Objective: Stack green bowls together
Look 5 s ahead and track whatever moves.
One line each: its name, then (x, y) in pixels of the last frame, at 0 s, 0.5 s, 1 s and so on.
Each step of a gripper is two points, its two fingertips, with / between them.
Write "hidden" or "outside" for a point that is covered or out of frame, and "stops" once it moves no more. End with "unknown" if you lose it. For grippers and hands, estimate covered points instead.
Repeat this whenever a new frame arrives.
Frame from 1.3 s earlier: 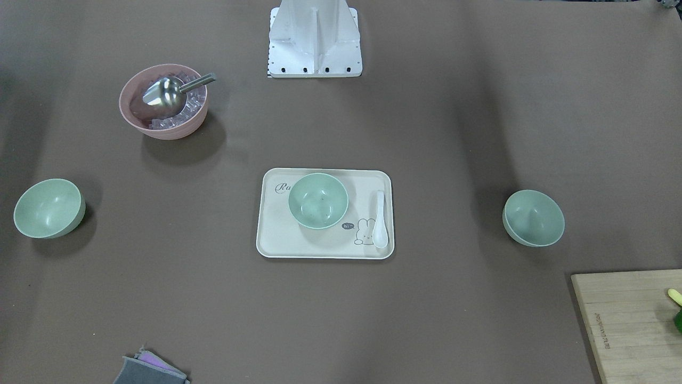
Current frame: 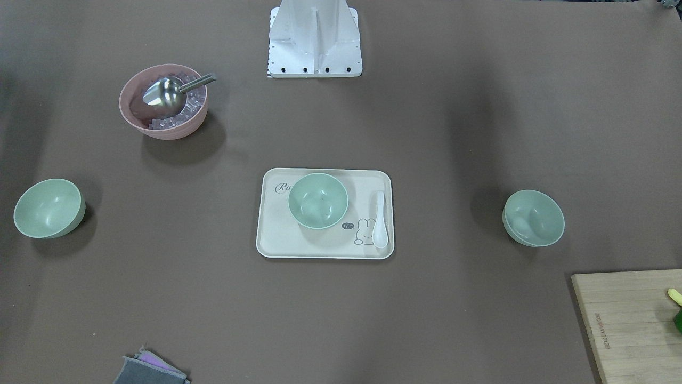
green bowl: (49, 208) (49, 208) (49, 208) (49, 208) (49, 208) (49, 208) (49, 208) (49, 208) (51, 207) (105, 205) (179, 201)
robot's left gripper: outside outside outside outside outside outside/(659, 134) (672, 143)/(634, 137) (662, 147)/(623, 139) (660, 144)/(622, 138) (641, 143)/(605, 140) (617, 156)/(580, 155)
robot's right gripper: outside outside outside outside outside outside (26, 207)/outside (35, 209)/(2, 214) (29, 209)/(16, 211) (33, 208)/(31, 208) (89, 209)/(88, 209)

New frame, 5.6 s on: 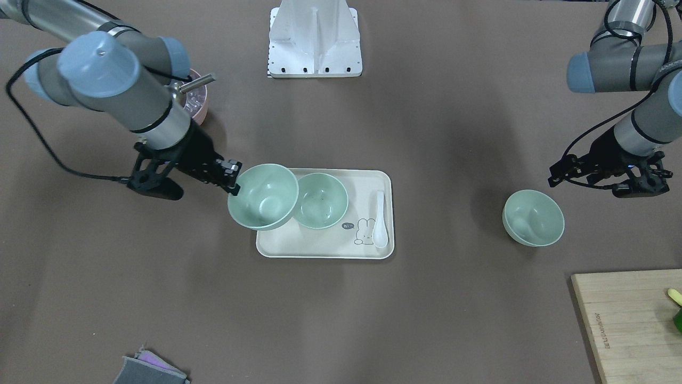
green bowl: (263, 197) (289, 193) (314, 188) (316, 194) stops
green bowl: (533, 218) (533, 218) (533, 218) (533, 218) (533, 218) (533, 218) (533, 218) (475, 214) (416, 209) (362, 204) (332, 191)
robot's left gripper: (588, 182)/(552, 183) (583, 186)/(546, 187) (581, 186)/(545, 187) (580, 186)/(544, 188) (580, 194)/(545, 197) (576, 209)/(545, 212) (564, 214)/(546, 216) (544, 215)/(543, 215) (473, 214)/(472, 214) (384, 193)/(382, 193) (346, 177)/(344, 177)
robot's right gripper: (235, 191)/(234, 191) (283, 180)/(282, 180) (287, 181)/(286, 181) (290, 181)/(287, 181) (296, 186)/(269, 181) (240, 188)/(205, 181) (224, 186)/(189, 180) (207, 190)/(172, 183) (110, 194)/(73, 190) (37, 190)/outside (31, 190)/outside

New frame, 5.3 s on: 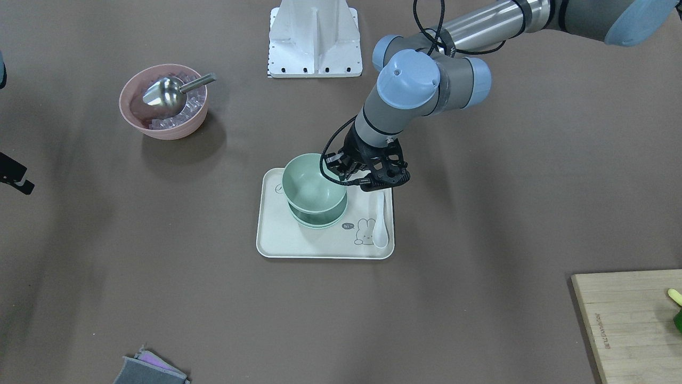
robot's left gripper: (345, 176)/(343, 176) (348, 180)/(346, 180) (362, 180)/(339, 184) (472, 174)/(433, 175) (643, 158)/(597, 149) outside outside outside outside outside outside
robot's right gripper: (31, 190)/outside (30, 190)/outside (28, 189)/outside (11, 189)/outside outside outside outside outside outside outside outside

